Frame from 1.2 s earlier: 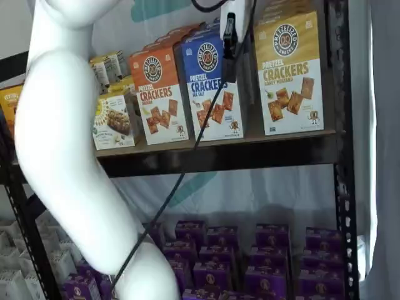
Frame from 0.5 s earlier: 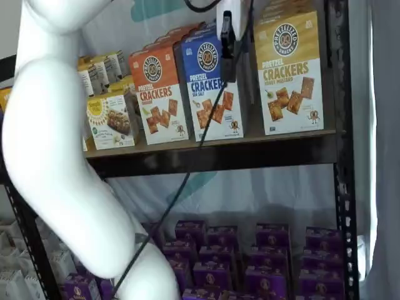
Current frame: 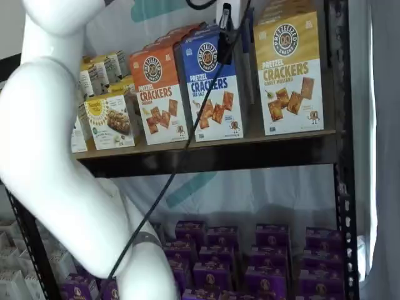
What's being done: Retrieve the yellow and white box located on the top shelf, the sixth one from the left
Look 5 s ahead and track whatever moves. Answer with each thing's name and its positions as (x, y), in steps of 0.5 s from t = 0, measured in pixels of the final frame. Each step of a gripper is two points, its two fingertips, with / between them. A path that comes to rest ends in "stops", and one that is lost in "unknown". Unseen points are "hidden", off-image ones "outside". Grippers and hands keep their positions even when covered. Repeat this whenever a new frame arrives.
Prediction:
black two-finger gripper: (223, 62)/(229, 64) (236, 46)/(246, 52) (258, 39)/(264, 46) (266, 41)/(272, 47) (269, 45)/(275, 50) (270, 46)/(276, 51) (271, 48)/(276, 52) (271, 49)/(276, 52) (271, 50)/(275, 52) (271, 48)/(275, 51) (271, 46)/(274, 49)

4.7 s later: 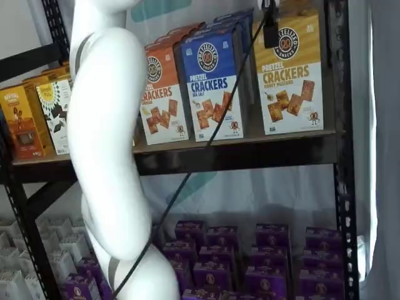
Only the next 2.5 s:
yellow and white pretzel cracker box: (289, 76) (288, 74) (281, 78) (270, 86) (246, 99) (213, 115)
black two-finger gripper: (271, 47)/(275, 50) (270, 45)/(274, 48) (262, 47)/(266, 51) (249, 54)/(254, 57) (224, 65)/(230, 68) (192, 81)/(199, 82)

